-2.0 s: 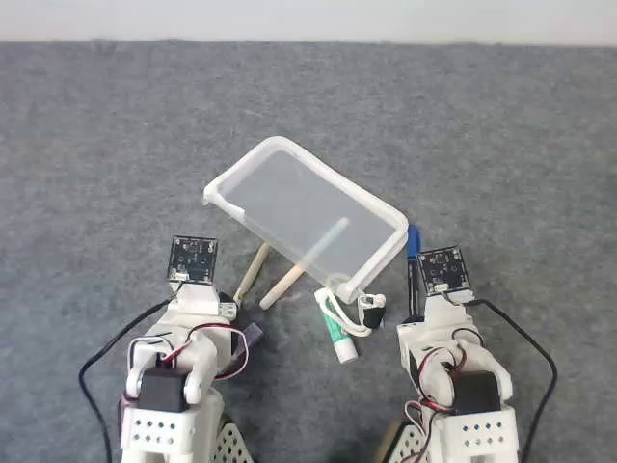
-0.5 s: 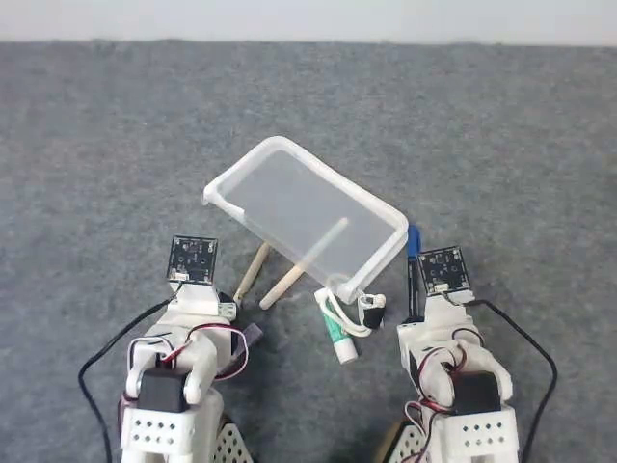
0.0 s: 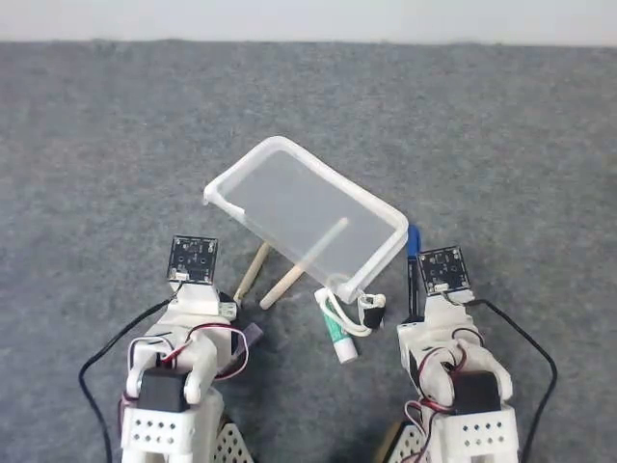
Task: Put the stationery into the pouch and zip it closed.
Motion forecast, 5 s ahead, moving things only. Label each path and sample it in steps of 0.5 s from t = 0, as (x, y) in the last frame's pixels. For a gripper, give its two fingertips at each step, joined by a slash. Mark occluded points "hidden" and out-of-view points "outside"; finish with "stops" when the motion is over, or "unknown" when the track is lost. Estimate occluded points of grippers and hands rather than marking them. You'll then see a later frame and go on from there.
right gripper: (419, 315)/(426, 314) (419, 315)/(426, 314) (419, 315)/(426, 314) (419, 315)/(426, 314) (419, 315)/(426, 314) (422, 311)/(429, 310) (416, 298)/(423, 296) (394, 291)/(401, 288) (376, 296)/(382, 293) (361, 300)/(368, 296) (362, 300)/(369, 296)

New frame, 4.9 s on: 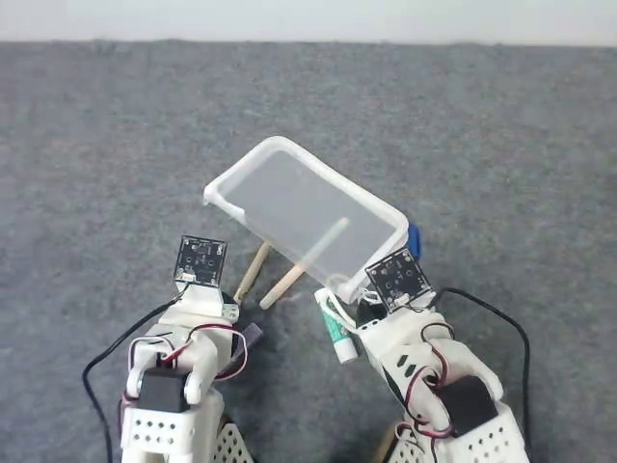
translucent white zipper pouch: (306, 218) (308, 218) (308, 215) (305, 199) (310, 216) (316, 234) stops
left gripper: (206, 300)/(213, 301) (206, 300)/(213, 301) (206, 300)/(213, 301) (198, 270)/(206, 270) (199, 255)/(241, 260) (200, 239)/(276, 250) (180, 238)/(261, 239) (154, 241)/(234, 227) (148, 240)/(228, 224) stops
right gripper: (362, 299)/(369, 295) (361, 302)/(367, 298) (356, 281)/(362, 277) (339, 252)/(349, 243) (327, 243)/(335, 236) (314, 234)/(320, 229) (332, 253)/(346, 242) (358, 278)/(381, 260) (368, 291)/(400, 270) (368, 313)/(402, 293) (358, 330)/(392, 310)

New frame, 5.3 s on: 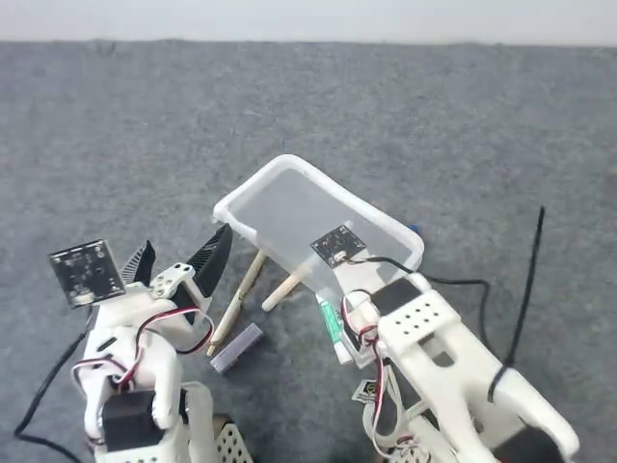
translucent white zipper pouch: (317, 237) (318, 238) (317, 236) (309, 222) (296, 195) (286, 196) (283, 196) (278, 197) (272, 198) (254, 197) (250, 197)
left gripper: (148, 239)/(228, 224) (148, 239)/(228, 224) (148, 239)/(228, 224) (148, 239)/(229, 224) (148, 239)/(229, 224) (180, 240)/(262, 240) (211, 238)/(291, 255) (206, 238)/(276, 249) (202, 237)/(261, 244) (199, 236)/(208, 240) (186, 236)/(194, 239)
right gripper: (351, 339)/(385, 318) (363, 342)/(382, 330) (366, 335)/(374, 329) (350, 308)/(357, 303) (317, 264)/(324, 258) (301, 260)/(308, 254) (298, 260)/(305, 255) (298, 261)/(305, 255) (298, 261)/(305, 256) (305, 263)/(310, 257) (311, 262)/(318, 256)

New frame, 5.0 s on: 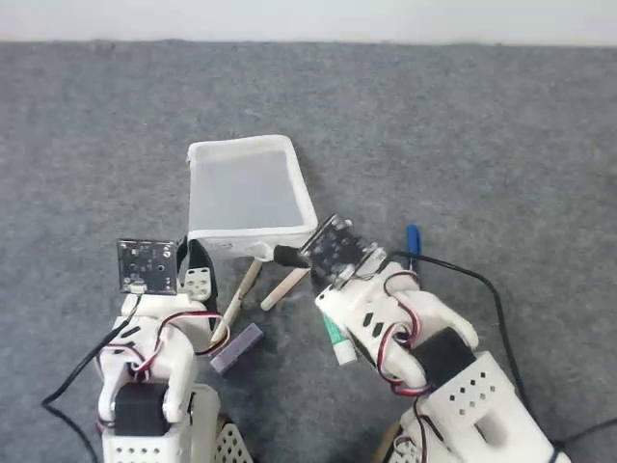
translucent white zipper pouch: (250, 197) (249, 198) (249, 198) (254, 199) (265, 201) (273, 207) (271, 216) (266, 224) stops
left gripper: (186, 236)/(194, 239) (185, 236)/(193, 239) (184, 236)/(192, 239) (182, 235)/(206, 238) (190, 233)/(229, 240) (201, 235)/(244, 249) (203, 242)/(231, 253) (203, 249)/(210, 254) stops
right gripper: (311, 262)/(318, 256) (341, 252)/(348, 246) (370, 242)/(378, 237) (379, 247)/(387, 241) (374, 258)/(382, 250) (378, 257)/(386, 247) (381, 257)/(410, 236) (381, 260)/(438, 227) (390, 258)/(444, 238) (395, 260)/(443, 246) (399, 253)/(438, 245)

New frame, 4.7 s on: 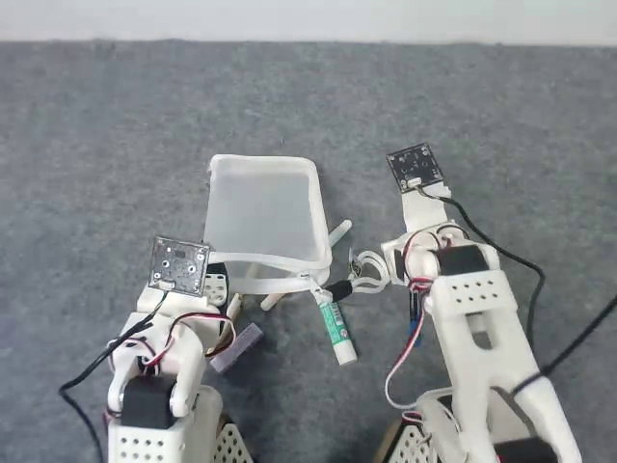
translucent white zipper pouch: (266, 224) (266, 224) (266, 224) (266, 227) (271, 226) (274, 224) (270, 194) (266, 182) (263, 177) stops
black marker with blue caps: (415, 286) (415, 286) (415, 286) (414, 290) (414, 288) (415, 287) (415, 287) (396, 270) (373, 247) (347, 215) (319, 177)
left gripper: (203, 249)/(210, 254) (203, 249)/(210, 254) (203, 249)/(210, 254) (201, 232)/(207, 237) (205, 215)/(211, 219) (208, 195)/(214, 197) (197, 179)/(203, 181) (194, 174)/(201, 174) (195, 172)/(201, 170) stops
right gripper: (396, 260)/(441, 248) (400, 250)/(434, 243) (400, 243)/(423, 240) (402, 244)/(415, 242) (404, 242)/(415, 240) (404, 241)/(415, 239) (404, 241)/(415, 239) (386, 219)/(401, 216) (364, 191)/(382, 186) (340, 163)/(361, 156) (314, 135)/(339, 125)

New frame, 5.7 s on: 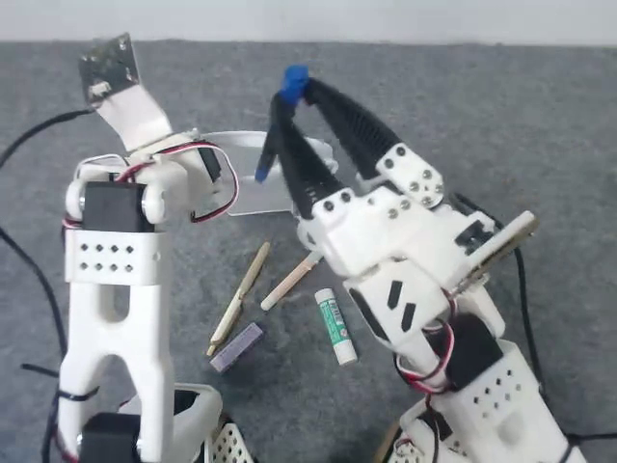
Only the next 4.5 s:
translucent white zipper pouch: (263, 173) (263, 172) (263, 172) (262, 171) (256, 167) (243, 158) (226, 147) stops
black marker with blue caps: (280, 123) (279, 134) (278, 144) (278, 152) hidden hidden hidden hidden hidden hidden
left gripper: (198, 168)/(203, 166) (198, 168)/(203, 166) (198, 168)/(203, 166) (196, 167)/(202, 165) (187, 163)/(193, 162) (172, 160)/(177, 157) (153, 160)/(158, 156) stops
right gripper: (279, 95)/(307, 82) (279, 100)/(310, 83) (280, 104)/(313, 85) (282, 111)/(317, 89) (289, 128)/(322, 108) (299, 159)/(338, 142) (310, 226)/(342, 207) (307, 286)/(340, 264) (317, 312)/(344, 293) (324, 316)/(343, 304)

